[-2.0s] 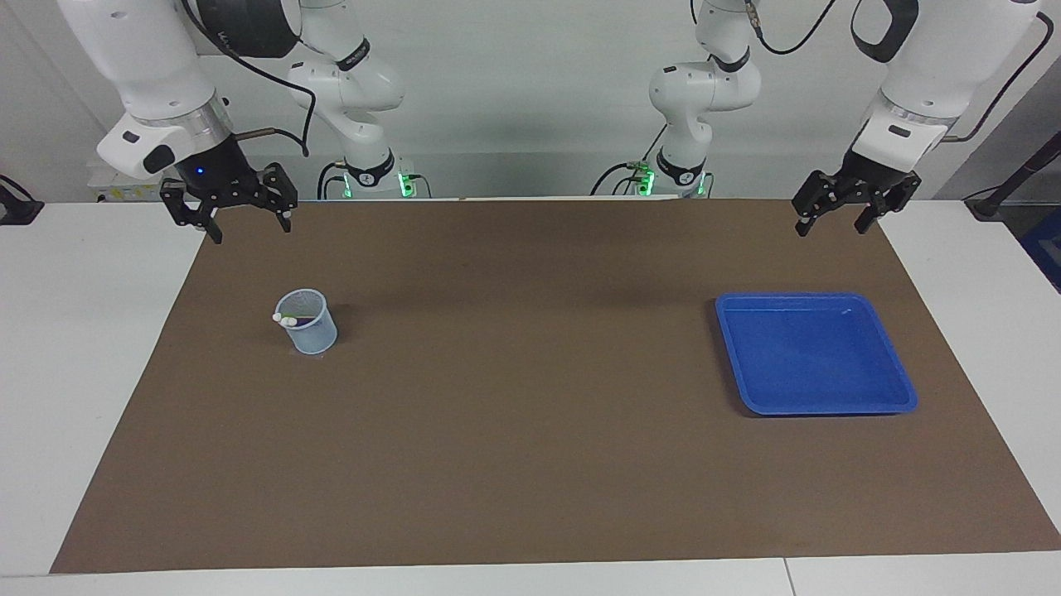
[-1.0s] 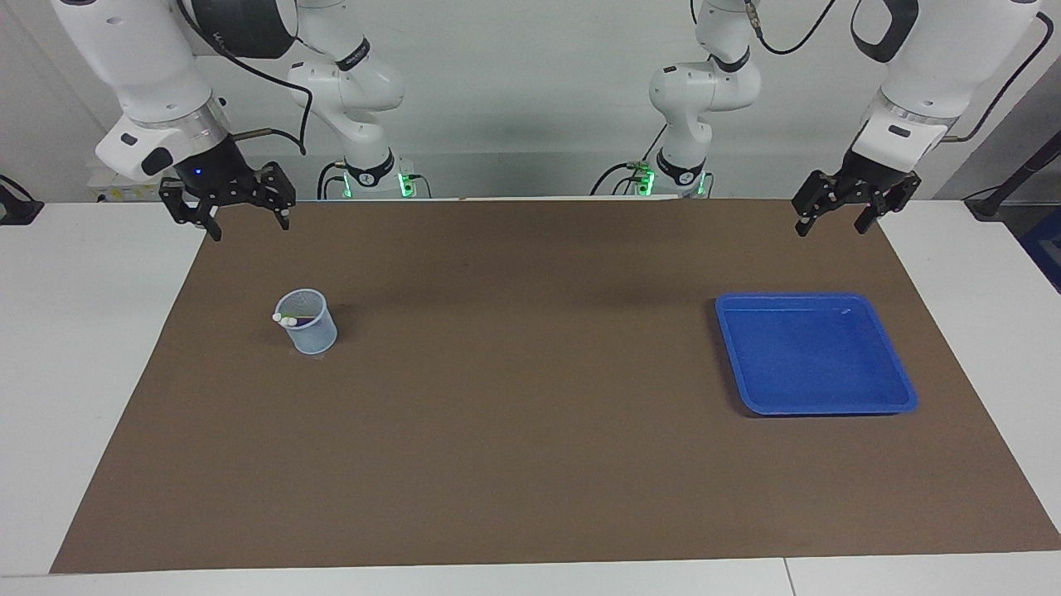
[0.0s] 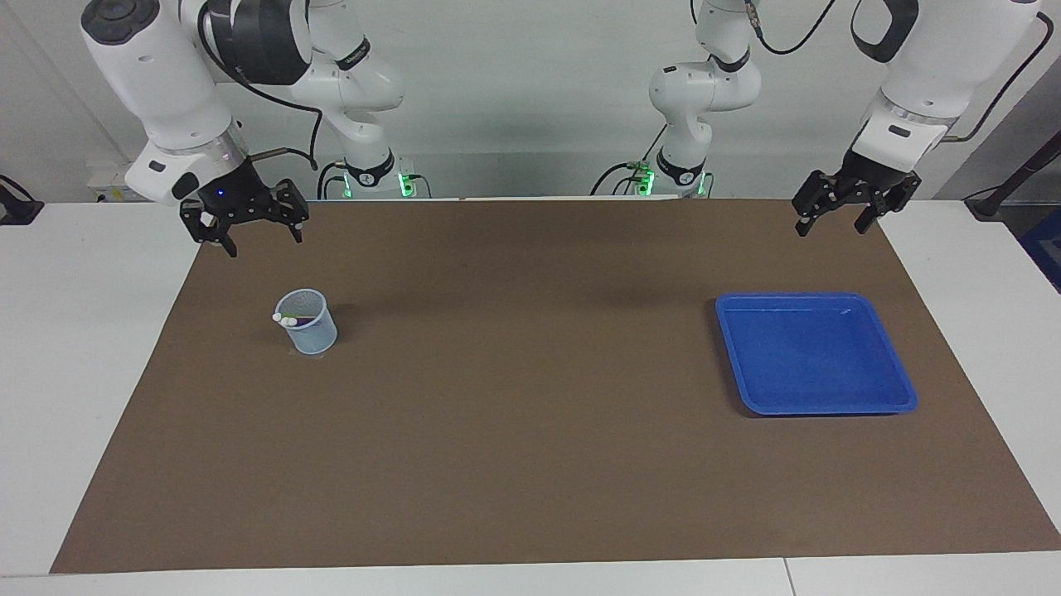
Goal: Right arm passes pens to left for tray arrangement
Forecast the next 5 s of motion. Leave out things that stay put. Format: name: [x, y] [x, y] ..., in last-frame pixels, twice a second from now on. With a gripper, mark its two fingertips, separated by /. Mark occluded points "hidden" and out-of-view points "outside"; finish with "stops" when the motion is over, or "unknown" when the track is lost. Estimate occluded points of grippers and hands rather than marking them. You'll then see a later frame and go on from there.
green pen: [295, 324] [295, 324] [295, 324] [295, 324] [295, 324] [295, 324] [295, 324] [291, 318] [286, 281] [324, 258] [427, 265]
robot's left gripper: [804, 231]/[859, 228] [803, 231]/[858, 229] [798, 232]/[853, 229] [797, 229]/[851, 227] [767, 224]/[817, 226] [722, 217]/[765, 218] [683, 231]/[708, 219] [666, 245]/[666, 223] [655, 234]/[652, 210] [643, 225]/[639, 201] [634, 221]/[624, 198]
robot's right gripper: [236, 251]/[297, 238] [235, 301]/[288, 278] [254, 336]/[287, 300] [263, 339]/[289, 305] [271, 334]/[296, 303] [273, 330]/[294, 303] [279, 323]/[288, 312] [278, 317]/[284, 309] [270, 279]/[278, 271] [303, 248]/[313, 242] [408, 256]/[417, 254]

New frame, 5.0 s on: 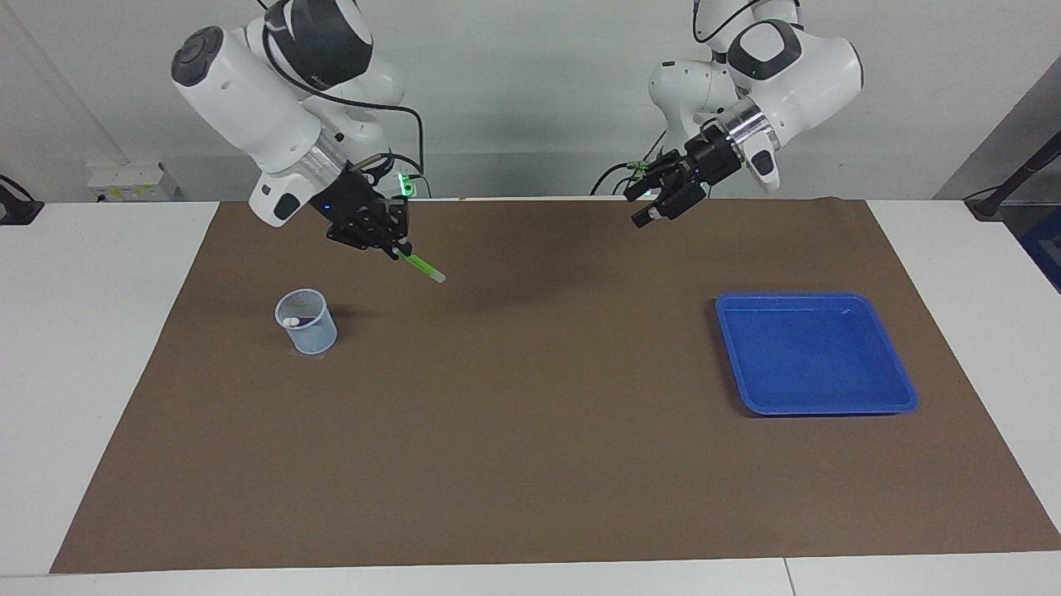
green pen: [419, 265] [503, 268] [537, 259] [565, 251] [563, 250] [561, 246] [559, 240] [556, 240] [555, 240] [554, 239] [535, 232]
robot's left gripper: [637, 222]/[628, 199] [602, 221]/[587, 193] [579, 235]/[560, 205] [564, 254]/[545, 225] [562, 254]/[546, 230] [559, 255]/[545, 235] [552, 252]/[547, 245] [548, 252]/[543, 245] [547, 252]/[542, 245] [546, 252]/[542, 245] [528, 242]/[525, 237]
robot's right gripper: [398, 255]/[407, 252] [480, 254]/[488, 253] [513, 243]/[520, 242] [538, 238]/[546, 237] [537, 238]/[545, 238] [535, 240]/[543, 239] [532, 241]/[539, 241] [528, 240]/[535, 240] [527, 240]/[534, 240] [526, 240]/[534, 240] [510, 234]/[544, 232]

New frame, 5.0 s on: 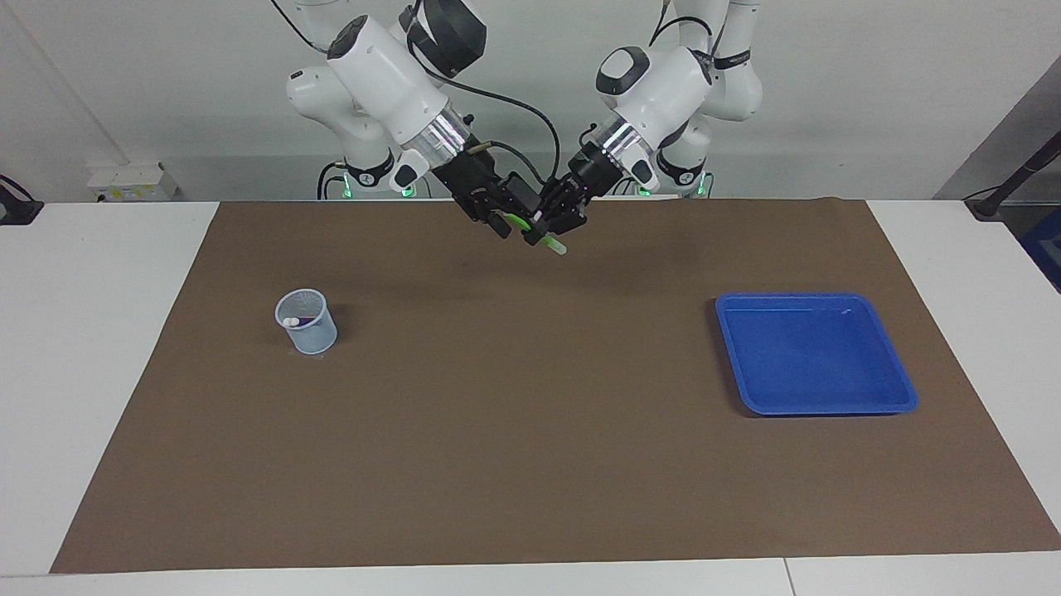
green pen: [534, 232] [536, 232] [538, 234] [560, 239] [611, 246] [671, 255] [719, 274] [746, 302] [758, 327] [758, 345] [758, 349]
robot's left gripper: [528, 242]/[525, 237] [529, 243]/[526, 238] [529, 244]/[528, 240] [547, 250]/[549, 246] [600, 252]/[606, 249] [659, 254]/[668, 253] [712, 269]/[721, 269] [739, 301]/[748, 301] [748, 330]/[757, 330] [747, 350]/[755, 349] [749, 351]/[758, 351]
robot's right gripper: [509, 234]/[544, 232] [455, 254]/[497, 246] [389, 266]/[438, 256] [299, 286]/[349, 263] [291, 302]/[325, 284] [283, 331]/[317, 311] [280, 336]/[314, 317] [288, 334]/[317, 318] [290, 330]/[313, 317] stops

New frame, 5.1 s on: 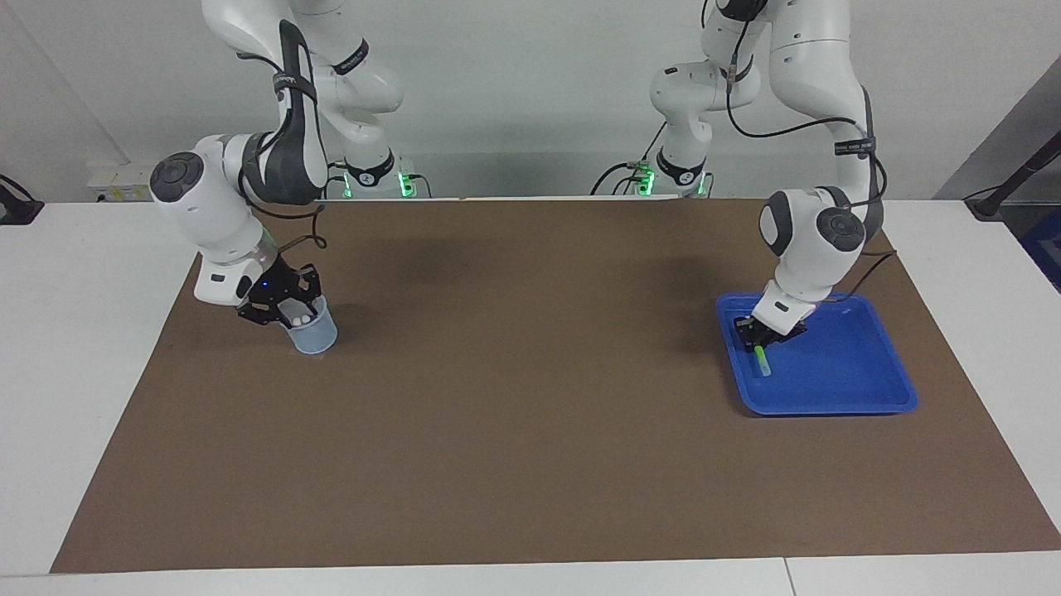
yellow pen: [298, 329] [305, 328] [306, 324] [296, 287] [291, 248] [380, 261] [463, 274] [511, 278] [531, 274] stops
robot's left gripper: [749, 351]/[758, 351] [736, 351]/[774, 349] [732, 348]/[770, 344] [727, 338]/[766, 332] [693, 312]/[728, 299] [670, 292]/[682, 265] [631, 293]/[623, 256] [579, 282]/[570, 245] [544, 279]/[534, 247] [537, 277]/[524, 248] [534, 281]/[521, 254]
robot's right gripper: [291, 325]/[314, 313] [296, 320]/[305, 316] [297, 316]/[306, 311] [283, 280]/[291, 275] [272, 234]/[282, 229] [359, 240]/[368, 237] [440, 253]/[447, 253] [485, 258]/[490, 258] [504, 253]/[509, 253] stops

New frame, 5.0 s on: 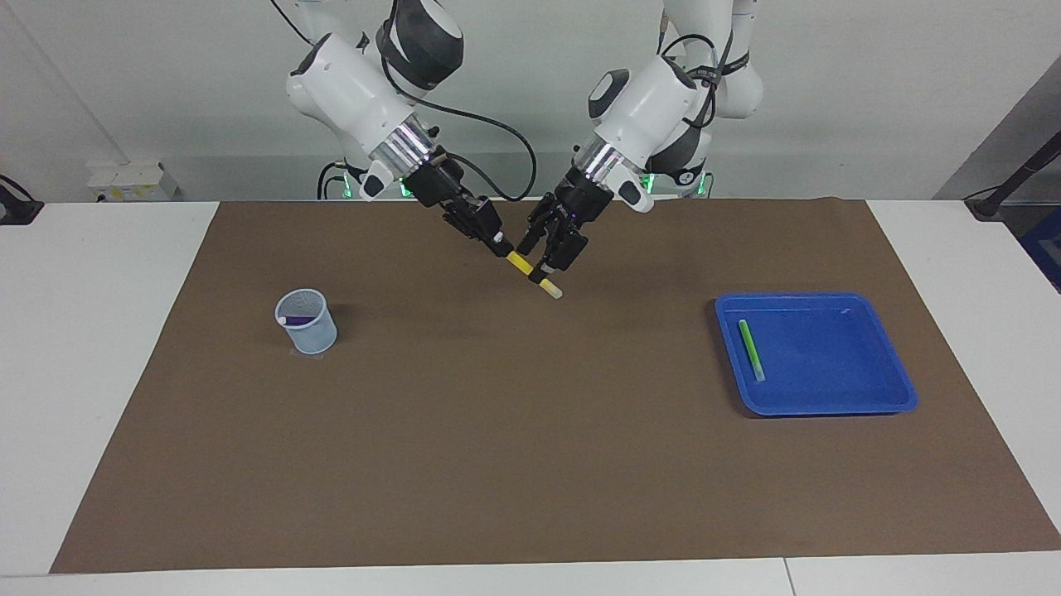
yellow pen: [532, 273] [532, 273] [532, 273] [532, 273] [530, 270] [528, 266] [575, 262] [666, 273] [753, 286] [806, 310] [808, 332]
robot's left gripper: [534, 280]/[521, 254] [533, 284]/[519, 258] [524, 281]/[517, 266] [520, 275]/[516, 269] [518, 275]/[516, 269] [511, 268]/[510, 263] [559, 261]/[564, 258] [656, 265]/[664, 264] [743, 275]/[752, 276] [799, 299]/[808, 299] [800, 324]/[809, 324]
robot's right gripper: [505, 253]/[509, 253] [505, 253]/[509, 253] [504, 253]/[509, 253] [504, 253]/[509, 253] [503, 254]/[508, 254] [490, 249]/[510, 250] [397, 250]/[438, 249] [308, 261]/[358, 255] [247, 301]/[299, 289] [258, 323]/[290, 317] [275, 327]/[304, 324]

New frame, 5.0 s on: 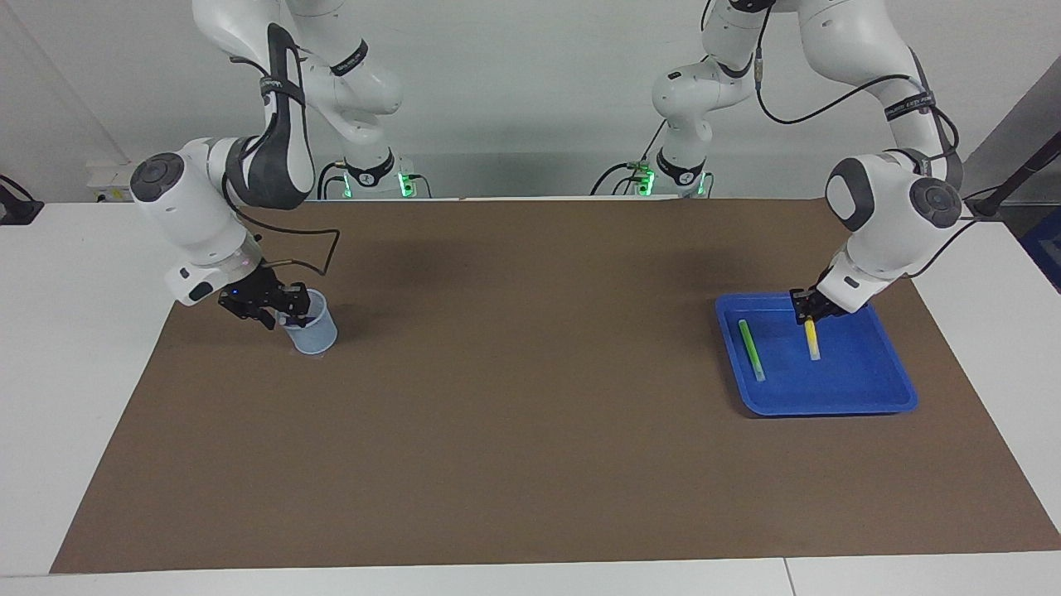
yellow pen: [809, 331] [800, 344] stops
purple pen: [302, 321] [304, 321] [305, 321] [302, 306] [308, 273] [373, 265] [454, 273] [520, 277] [558, 279] stops
robot's left gripper: [801, 322]/[810, 322] [791, 342]/[800, 342] [786, 346]/[794, 346] [776, 344]/[807, 345] [776, 338]/[818, 338] [761, 329]/[797, 321] [710, 307]/[732, 283] [675, 305]/[673, 266] [635, 297]/[616, 256] [588, 287]/[574, 253] [572, 296]/[561, 265]
robot's right gripper: [274, 326]/[303, 324] [282, 324]/[302, 322] [288, 322]/[297, 321] [282, 306]/[290, 305] [284, 269]/[293, 268] [347, 260]/[355, 260] [433, 271]/[439, 273] [496, 263]/[500, 266] [532, 262]/[535, 264] stops

